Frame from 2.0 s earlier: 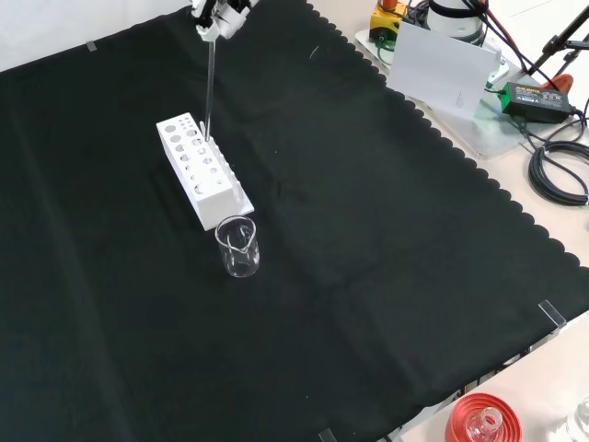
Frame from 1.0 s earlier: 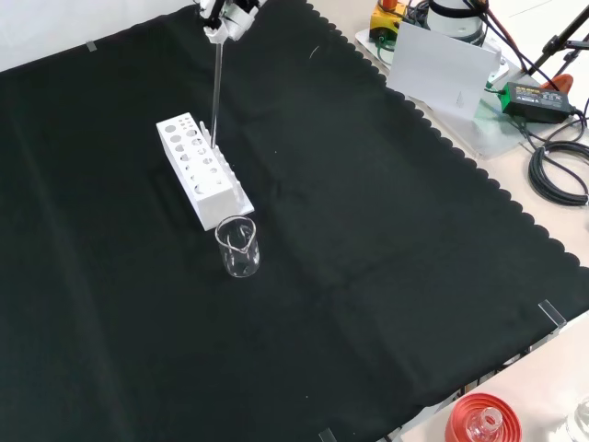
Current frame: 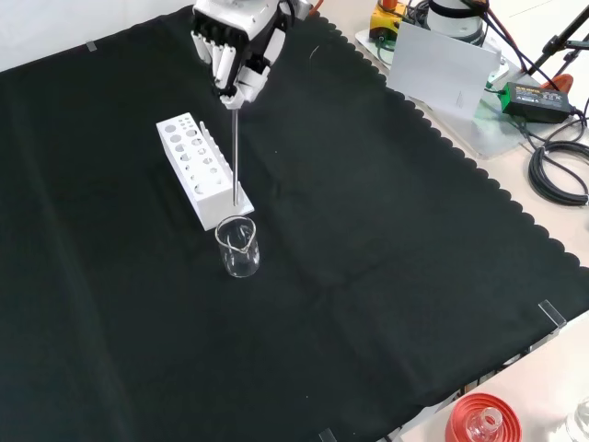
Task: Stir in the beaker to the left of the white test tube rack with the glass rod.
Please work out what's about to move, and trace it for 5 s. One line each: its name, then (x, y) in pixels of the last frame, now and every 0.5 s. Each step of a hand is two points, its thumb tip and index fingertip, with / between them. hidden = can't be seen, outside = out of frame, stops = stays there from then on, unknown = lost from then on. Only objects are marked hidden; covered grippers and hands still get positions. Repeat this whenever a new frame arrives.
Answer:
glass rod: (236, 152) (236, 168) (237, 185) (244, 205) (243, 219) (229, 219) (217, 209) (232, 210) (243, 222) stops
white five-fingered robot hand: (237, 101)/(228, 103) (237, 121)/(228, 123) (238, 141)/(229, 144) (245, 163)/(235, 166) (242, 177)/(233, 180) (224, 176)/(215, 179) (207, 166)/(199, 169) (228, 168)/(220, 171) (245, 182)/(236, 185) (242, 180)/(232, 183) (238, 178)/(229, 180)

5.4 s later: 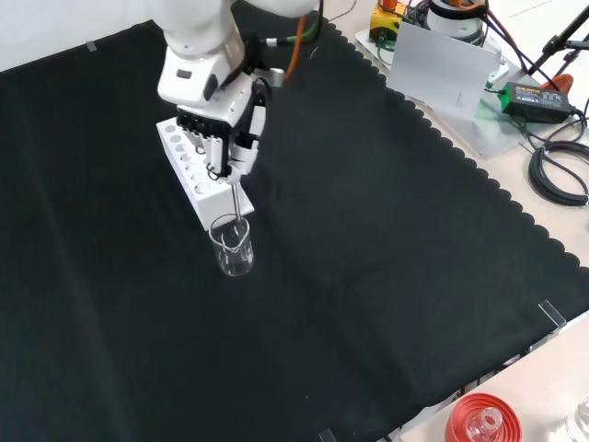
glass rod: (238, 217) (232, 217) (225, 216) (231, 217) (232, 225) (220, 216) (239, 210) (239, 219) (231, 222) (216, 214) (223, 209)
white five-fingered robot hand: (236, 176)/(226, 179) (228, 175)/(220, 178) (221, 174)/(213, 178) (227, 176)/(219, 180) (229, 185)/(221, 189) (216, 175)/(207, 179) (238, 168)/(230, 170) (242, 177)/(233, 180) (232, 180)/(223, 184) (213, 171)/(204, 175) (218, 166)/(210, 170)

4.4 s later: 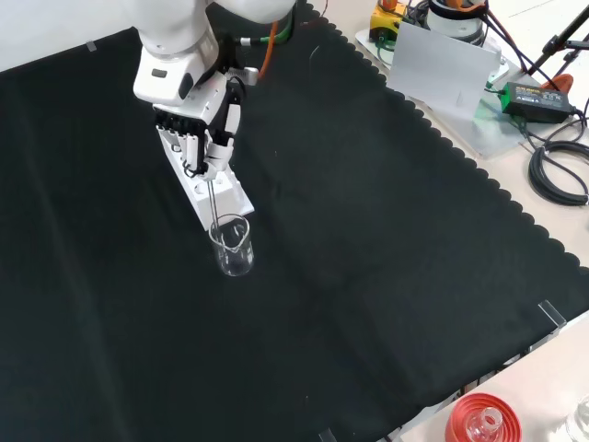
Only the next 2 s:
glass rod: (215, 215) (221, 208) (230, 214) (237, 217) (237, 214)
white five-fingered robot hand: (212, 173)/(203, 177) (216, 165)/(208, 168) (227, 171)/(218, 175) (236, 176)/(226, 179) (236, 171)/(226, 175)

